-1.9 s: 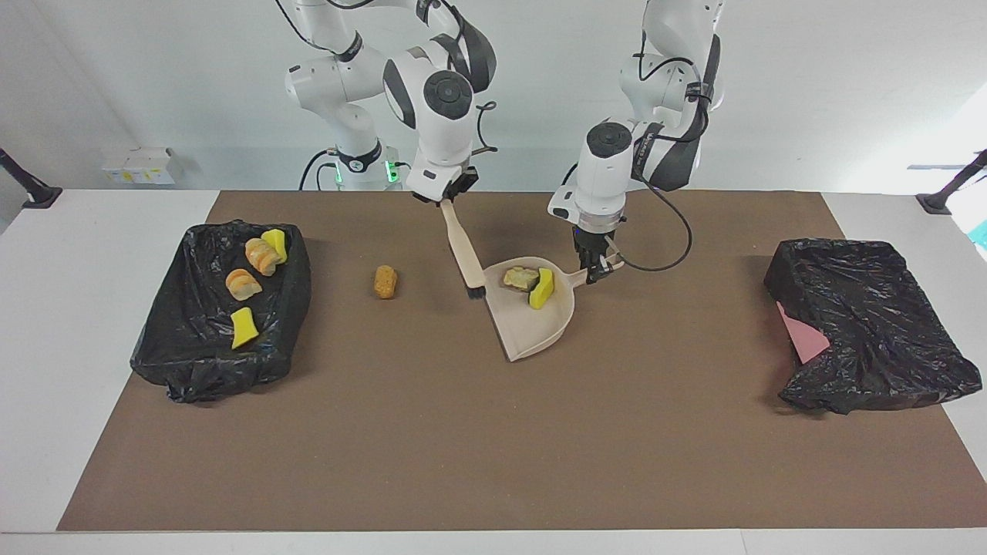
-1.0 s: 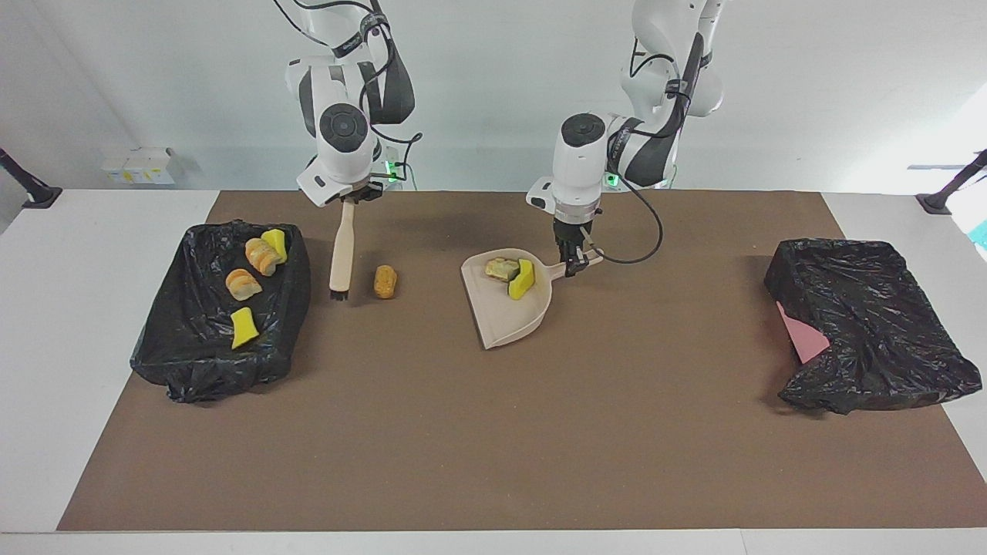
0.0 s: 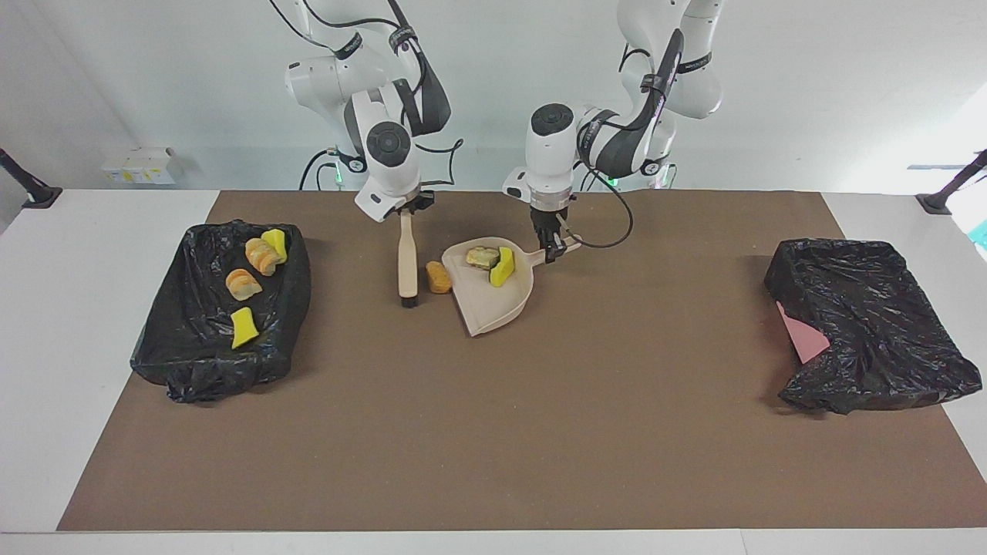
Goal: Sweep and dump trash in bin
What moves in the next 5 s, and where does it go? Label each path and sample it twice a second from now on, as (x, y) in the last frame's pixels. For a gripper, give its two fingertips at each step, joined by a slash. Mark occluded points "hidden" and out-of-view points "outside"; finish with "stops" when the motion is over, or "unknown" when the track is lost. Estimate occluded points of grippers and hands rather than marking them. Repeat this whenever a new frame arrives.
beige dustpan: (492, 282) (489, 274) (510, 291) (544, 309) (580, 311) (664, 305) (747, 294) (826, 283) (897, 278) (933, 278) (951, 268)
beige brush with black bristles: (407, 256) (471, 233) (449, 225) (457, 209) (471, 201) (501, 205) (509, 210) stops
brown bread nugget: (438, 276) (469, 262) (492, 285) (522, 301) (557, 302) (641, 295) (724, 284) (804, 275) (869, 274) (864, 298) (847, 311)
yellow sponge piece: (501, 265) (503, 262) (524, 279) (557, 295) (594, 298) (679, 292) (763, 283) (842, 272) (909, 269) (928, 275) (911, 285)
pale yellowish scrap: (483, 256) (487, 250) (507, 267) (539, 281) (574, 282) (656, 276) (738, 266) (817, 255) (881, 251) (895, 260) (884, 266)
robot's left gripper: (543, 248)/(547, 257) (542, 249)/(546, 258) (561, 263)/(566, 273) (602, 280)/(608, 290) (657, 282)/(665, 294) (726, 281)/(734, 293) (812, 273)/(821, 285) (908, 261)/(917, 274) outside outside outside
robot's right gripper: (430, 205)/(440, 203) (459, 189)/(470, 187) (443, 179)/(454, 178) (448, 164)/(459, 163) (472, 158)/(482, 157) (498, 167)/(508, 167) (504, 178)/(514, 177) (500, 184)/(511, 183) (500, 195)/(518, 194) (455, 215)/(487, 217) (380, 235)/(426, 239)

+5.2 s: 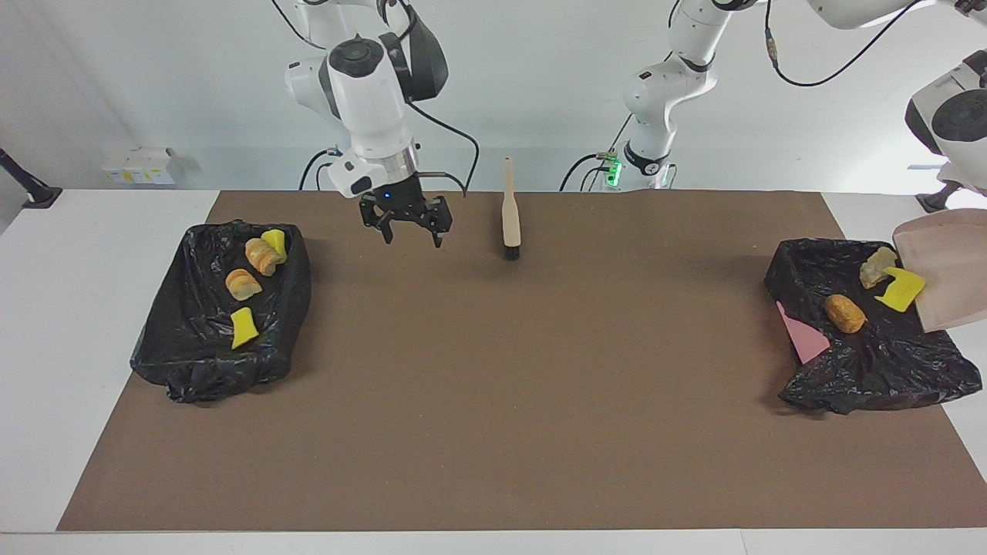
beige dustpan: (956, 264) (945, 253) (892, 253) (823, 269) (691, 298) (601, 301) (581, 305) (503, 339) stops
yellow sponge piece: (901, 288) (875, 291) hidden (874, 291) stops
robot's left gripper: outside outside (907, 213)/(918, 226) (789, 234)/(803, 244) (680, 234)/(695, 240) (595, 237)/(610, 240) (528, 274)/(542, 276) (497, 287)/(512, 287) (526, 288)/(571, 286) (620, 305)/(668, 302) (699, 297)/(748, 296)
robot's right gripper: (348, 219)/(398, 222) (282, 180)/(338, 183) (271, 176)/(327, 180) (262, 171)/(317, 177) (253, 160)/(308, 167) stops

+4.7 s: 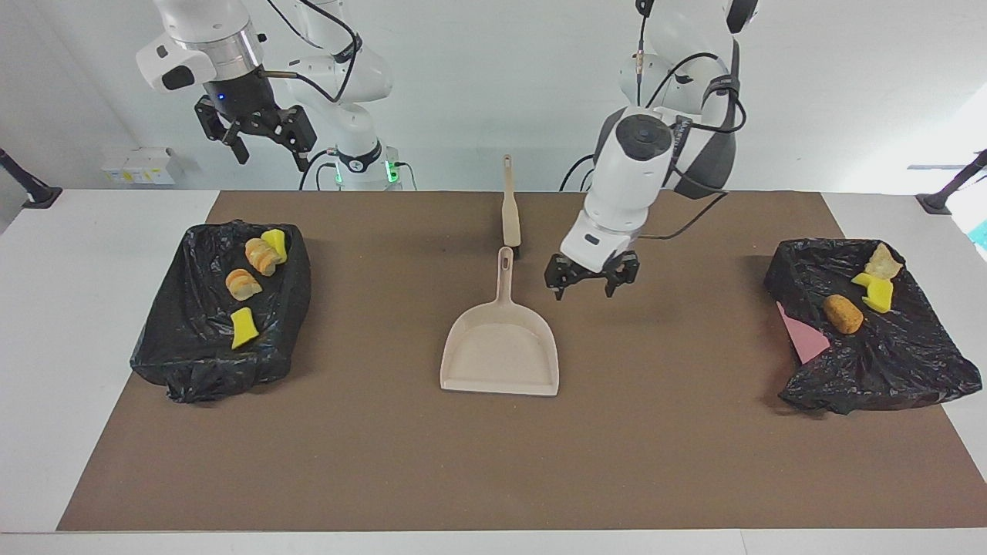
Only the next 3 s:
robot's left gripper: (647, 306)/(695, 303) (728, 287)/(778, 288) (769, 264)/(820, 267) (770, 231)/(823, 234) (765, 219)/(817, 221) (771, 203)/(824, 206) (769, 206)/(822, 208)

